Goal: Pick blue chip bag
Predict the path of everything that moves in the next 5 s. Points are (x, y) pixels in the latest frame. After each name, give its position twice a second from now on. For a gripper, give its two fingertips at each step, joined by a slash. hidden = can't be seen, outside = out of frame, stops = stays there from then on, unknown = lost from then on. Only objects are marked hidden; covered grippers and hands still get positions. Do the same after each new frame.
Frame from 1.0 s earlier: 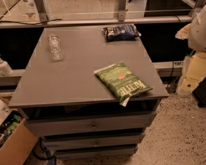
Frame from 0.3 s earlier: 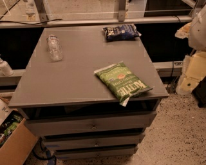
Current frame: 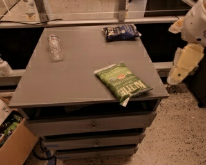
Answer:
robot gripper with yellow fingers: (173, 83)/(168, 80) (157, 67)/(153, 63) (145, 54)/(143, 50) (142, 51)/(140, 48) (140, 50)/(138, 46) (134, 44)/(133, 41) (128, 39)/(129, 35) (125, 36)/(126, 32) (120, 37)/(122, 32) (117, 38)/(119, 31) (118, 38)/(120, 31)

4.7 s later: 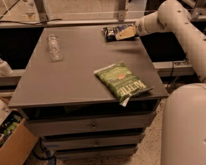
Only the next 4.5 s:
blue chip bag: (121, 33) (120, 32) (119, 32) (117, 33) (119, 34) (118, 32) (115, 30) (112, 26) (107, 21) (104, 17)
robot gripper with yellow fingers: (116, 38)/(118, 31) (119, 38)/(121, 31) (122, 39)/(123, 31) (128, 38)/(128, 34) (130, 38)/(130, 34) (129, 32)/(129, 29) (126, 24)/(126, 21) (122, 15)/(123, 12) (118, 7)/(119, 5) (115, 1)/(116, 0)

